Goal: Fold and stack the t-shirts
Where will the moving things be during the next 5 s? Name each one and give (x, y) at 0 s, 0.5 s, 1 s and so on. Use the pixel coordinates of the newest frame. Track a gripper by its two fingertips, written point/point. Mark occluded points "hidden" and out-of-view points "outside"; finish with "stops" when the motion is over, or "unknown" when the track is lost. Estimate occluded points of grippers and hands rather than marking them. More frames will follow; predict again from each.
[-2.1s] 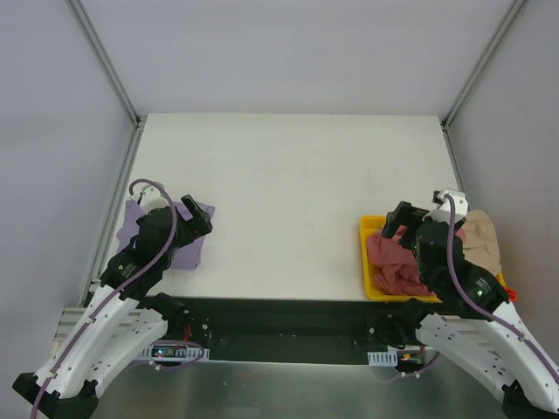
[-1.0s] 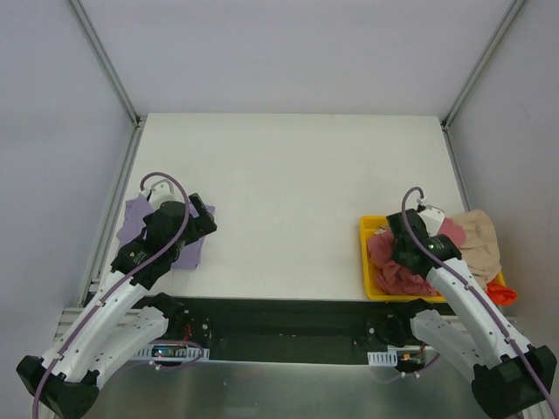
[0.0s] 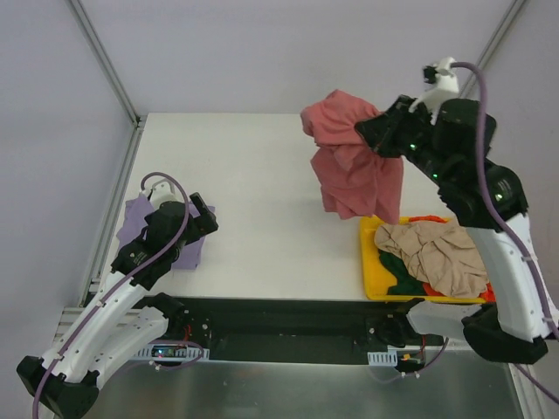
pinkish-red t-shirt: (356, 157) (313, 177) (305, 199) (306, 201) (306, 201) (304, 202) (290, 205) (271, 208) (271, 208) (271, 201) (277, 185)
robot's left gripper: (183, 227)/(213, 215) (186, 228)/(215, 217) (200, 229)/(229, 220) (245, 234)/(270, 230) (261, 232)/(279, 226) (276, 227)/(276, 227) (216, 210)/(216, 210) (197, 218)/(197, 218) (197, 220)/(197, 220) (193, 215)/(193, 215) (156, 152)/(157, 151)
robot's right gripper: (359, 125)/(361, 125) (306, 168)/(308, 168) (264, 163)/(291, 169) (348, 186)/(378, 196) (376, 206)/(404, 218) (376, 210)/(406, 221) (352, 212)/(385, 212) (320, 218)/(346, 207) (308, 229)/(327, 217) (327, 211)/(327, 211) (394, 125)/(394, 125)

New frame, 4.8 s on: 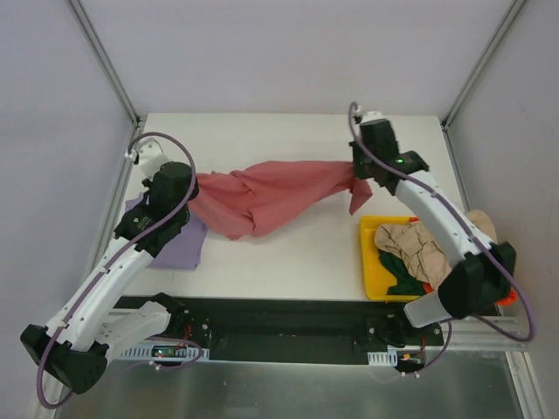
pinkish-red t-shirt: (271, 193) (284, 176) (295, 195) (293, 183) (293, 179) (293, 179) (311, 194) (320, 201) (320, 201) (320, 201) (324, 189)
robot's left gripper: (178, 178)/(178, 178) (126, 138)/(127, 138) (143, 111)/(144, 110) (183, 127)/(207, 122) (205, 163)/(234, 155) (234, 220)/(261, 215) (299, 251)/(325, 252) (331, 252)/(355, 253) (228, 221)/(256, 216) (200, 233)/(230, 224) (198, 233)/(228, 224)
robot's right gripper: (358, 168)/(358, 168) (423, 118)/(423, 118) (411, 118)/(411, 118) (371, 134)/(388, 134) (356, 156)/(387, 157) (328, 215)/(357, 215) (347, 219)/(377, 223) (354, 227)/(383, 231) (301, 261)/(329, 250) (289, 269)/(313, 261) (334, 231)/(334, 231)

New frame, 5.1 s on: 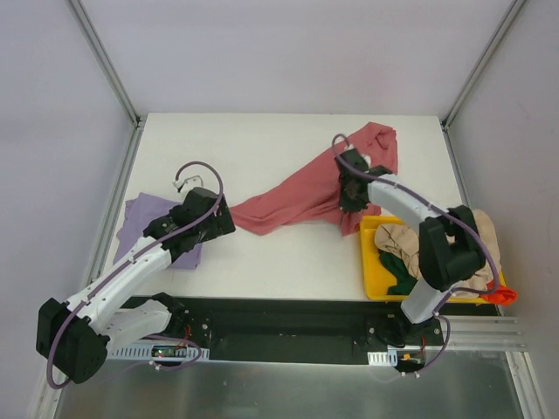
pinkish-red t-shirt: (325, 185) (364, 179) (350, 206) (348, 209) (344, 206) (320, 196) (315, 198) stops
robot's left gripper: (200, 232)/(230, 223) (225, 231)/(253, 227) (283, 239)/(308, 243) (308, 227)/(326, 224) (318, 224)/(319, 224) (246, 187)/(246, 187) (240, 185)/(240, 185) (223, 166)/(246, 162) (227, 229)/(256, 234) (234, 242)/(256, 249) (239, 242)/(253, 247)
robot's right gripper: (347, 210)/(347, 210) (379, 161)/(379, 161) (340, 170)/(340, 170) (341, 175)/(341, 175) (348, 175)/(348, 175) (390, 183)/(390, 183) (390, 199)/(390, 199) (384, 207)/(384, 207) (384, 208)/(384, 208) stops

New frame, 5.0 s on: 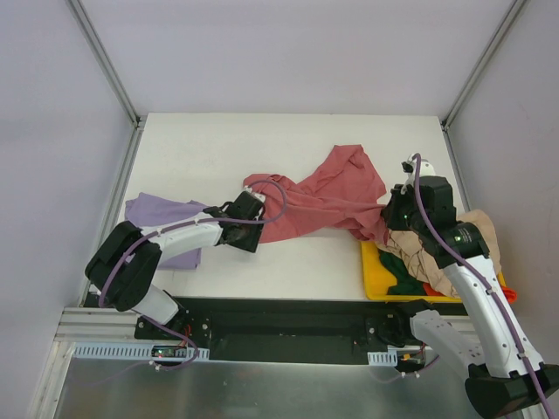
pinkish-red t-shirt: (318, 200) (318, 200) (323, 193) (286, 179) (278, 221) (279, 222) (274, 233) (274, 233) (274, 229) (274, 222) (271, 210)
robot's left gripper: (240, 242)/(253, 247) (249, 239)/(250, 239) (225, 183)/(225, 183) (100, 123)/(100, 123) (123, 78)/(124, 78) (192, 136)/(219, 130) (200, 140)/(228, 133) (218, 198)/(245, 193) (221, 190)/(247, 185) (215, 178)/(241, 172) (209, 163)/(234, 158)
robot's right gripper: (384, 212)/(384, 212) (386, 212)/(386, 212) (397, 191)/(397, 191) (473, 129)/(473, 129) (435, 88)/(435, 88) (336, 127)/(355, 126) (334, 145)/(360, 144) (310, 211)/(337, 208) (310, 207)/(337, 206) (306, 192)/(332, 193) (302, 175)/(326, 177)

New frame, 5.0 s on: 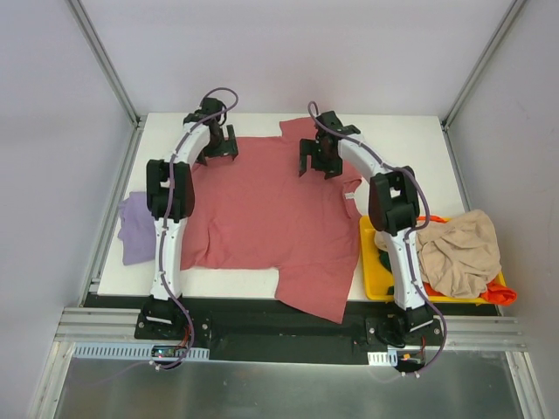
robot's left gripper: (209, 163)/(234, 158) (205, 171)/(233, 166) (174, 236)/(200, 220) (164, 233)/(187, 216) (152, 228)/(176, 207) (163, 271)/(179, 245) (166, 275)/(175, 258) (164, 275)/(172, 261) (164, 265)/(170, 254) (166, 259)/(167, 258) (164, 253)/(164, 252)
robot's right gripper: (302, 175)/(326, 177) (310, 193)/(336, 190) (304, 231)/(330, 226) (302, 232)/(328, 227) (302, 227)/(328, 222) (314, 226)/(342, 221) (320, 228)/(347, 225) stops

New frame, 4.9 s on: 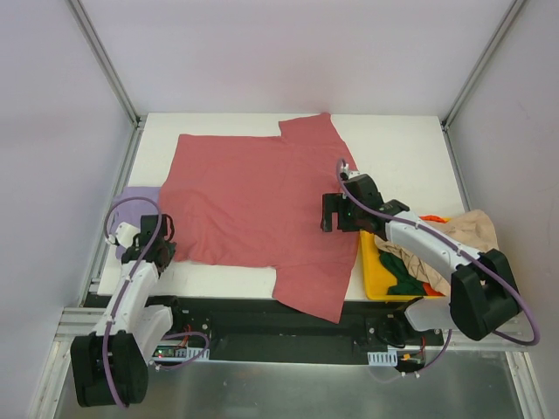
pinkish-red t-shirt: (269, 209) (269, 209) (269, 209) (269, 209) (269, 208) (267, 202) (263, 190) (262, 184) stops
robot's left gripper: (165, 254)/(165, 254) (161, 247)/(161, 247) (164, 240)/(164, 240) (164, 239)/(164, 239) (164, 240)/(164, 239) (162, 229)/(162, 229) (160, 210)/(160, 210) (159, 195)/(159, 194) (164, 182)/(171, 179) (156, 175)/(183, 163) (174, 201)/(201, 191)
robot's right gripper: (322, 225)/(349, 224) (318, 237)/(346, 232) (305, 304)/(325, 283) (328, 328)/(343, 312) (343, 314)/(343, 314) (335, 272)/(335, 272) (350, 211)/(350, 211) (353, 172)/(353, 172) (348, 151)/(348, 151) (333, 160)/(359, 152) (310, 209)/(334, 208)

